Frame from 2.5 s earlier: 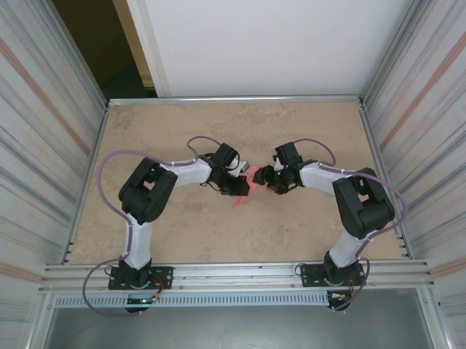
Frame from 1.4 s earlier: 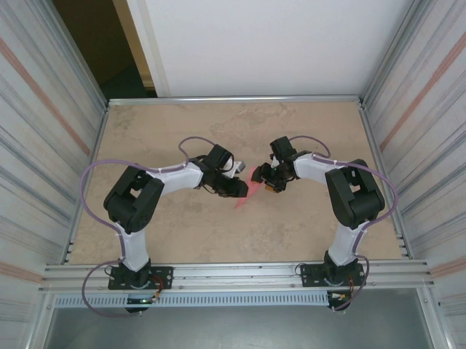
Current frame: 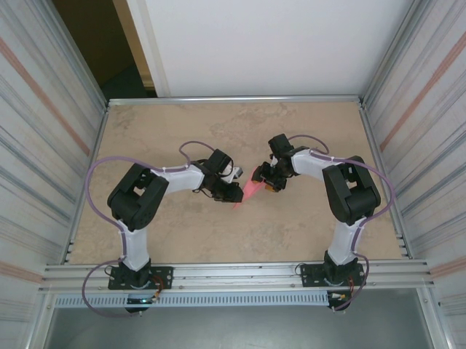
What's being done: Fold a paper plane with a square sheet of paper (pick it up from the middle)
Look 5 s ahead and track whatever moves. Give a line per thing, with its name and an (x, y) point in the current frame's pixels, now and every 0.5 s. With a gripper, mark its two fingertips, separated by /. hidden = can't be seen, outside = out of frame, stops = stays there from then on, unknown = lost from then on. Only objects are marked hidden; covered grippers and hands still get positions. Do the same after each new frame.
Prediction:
robot's left gripper: (239, 201)/(242, 202) (240, 201)/(242, 202) (240, 201)/(242, 201) (240, 201)/(243, 202) (240, 202)/(243, 202) (240, 202)/(243, 202) (240, 202)/(243, 202) (236, 197)/(241, 198) (247, 194)/(248, 194) stops
robot's right gripper: (255, 183)/(265, 189) (254, 181)/(266, 187) (249, 179)/(256, 182) (245, 182)/(248, 184) (247, 183)/(250, 184) (248, 186)/(251, 187) stops

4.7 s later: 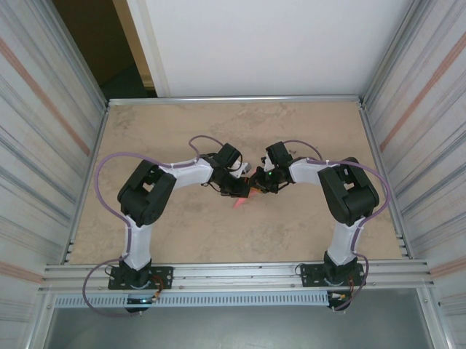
robot's left gripper: (248, 197)/(248, 197) (246, 198)/(247, 198) (245, 198)/(246, 198) (245, 198)/(246, 198) (246, 198)/(246, 198) (248, 195)/(248, 195) (243, 197)/(244, 197) (245, 200)/(246, 200) (241, 199)/(242, 200) stops

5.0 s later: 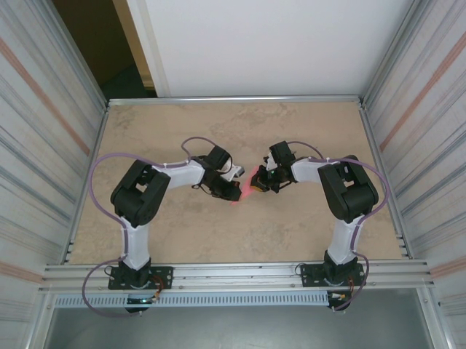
robot's left gripper: (239, 200)/(239, 200) (232, 209)/(232, 209) (234, 202)/(235, 202) (243, 197)/(243, 197) (241, 198)/(241, 198) (241, 198)/(241, 198) (241, 198)/(241, 198) (247, 191)/(247, 191) stops
robot's right gripper: (251, 186)/(252, 186) (251, 187)/(251, 187) (249, 187)/(249, 187) (249, 187)/(250, 188) (254, 186)/(254, 187) (256, 182)/(257, 182) (261, 183)/(262, 183) (261, 183)/(261, 183) (261, 182)/(261, 183) (276, 176)/(276, 176) (259, 180)/(259, 180)

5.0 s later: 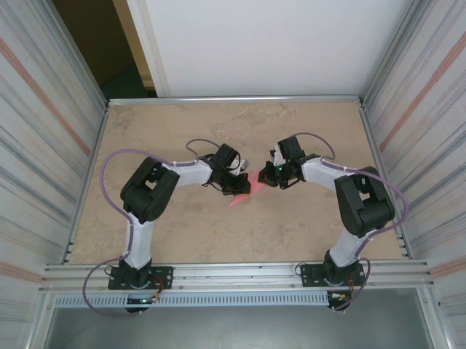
pink folded paper plane: (250, 185) (250, 186) (249, 187) (242, 191) (240, 195) (240, 195) (240, 195) (240, 195) (240, 195) (235, 192) (226, 180)
robot's left gripper: (250, 193)/(250, 193) (249, 194)/(250, 194) (243, 200)/(244, 200) (229, 210)/(231, 210) (214, 197)/(220, 197) (177, 179)/(195, 174) (170, 185)/(190, 178) (170, 185)/(190, 178) (171, 185)/(191, 179) (174, 186)/(193, 179) (176, 187)/(194, 177)
robot's right gripper: (259, 180)/(259, 180) (258, 186)/(259, 186) (259, 186)/(259, 186) (259, 185)/(259, 185) (257, 174)/(260, 175) (241, 179)/(257, 184) (228, 192)/(245, 199) (232, 195)/(245, 201) (237, 197)/(245, 201) (242, 196)/(242, 196) (227, 179)/(227, 179)

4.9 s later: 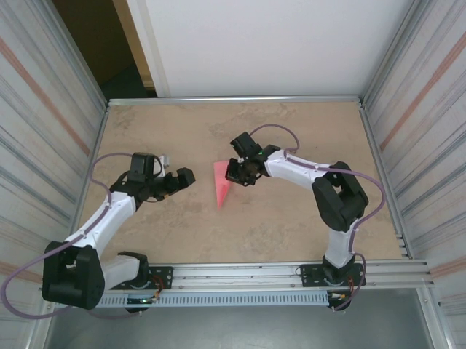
pink folded paper plane: (225, 179) (230, 185) (232, 187) (233, 186) (235, 181) (236, 182) (234, 185) stops
robot's left gripper: (176, 188)/(194, 179) (190, 189)/(204, 180) (215, 193)/(224, 189) (224, 187)/(227, 186) (224, 182)/(224, 182) (223, 185)/(224, 184) (223, 188)/(224, 188) (224, 188)/(225, 188) stops
robot's right gripper: (229, 179)/(230, 179) (237, 186)/(237, 186) (241, 185)/(241, 186) (241, 185)/(241, 185) (247, 178)/(247, 178) (251, 182)/(251, 182) (250, 182)/(258, 186) (234, 193)/(244, 194) (228, 195)/(237, 195) stops

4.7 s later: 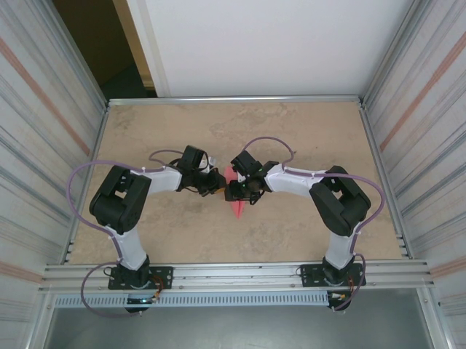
pink folded paper plane: (234, 188) (234, 188) (234, 187) (235, 186) (235, 185) (235, 184) (235, 184) (234, 182) (236, 179) (241, 164) (250, 153)
robot's left gripper: (227, 188)/(228, 187) (227, 187)/(228, 187) (227, 188)/(228, 187) (227, 188)/(228, 188) (226, 189)/(228, 188) (226, 189)/(227, 188) (226, 189)/(228, 188) (226, 188)/(227, 187) (221, 187)/(226, 184) (189, 181)/(204, 172) (183, 186)/(202, 176)
robot's right gripper: (229, 197)/(239, 197) (227, 199)/(238, 198) (230, 197)/(238, 197) (231, 197)/(239, 197) (235, 197)/(240, 196) (235, 192)/(240, 192) (238, 194)/(242, 193) (238, 198)/(242, 197) (239, 195)/(241, 195) (242, 168)/(243, 168) (251, 163)/(253, 163)

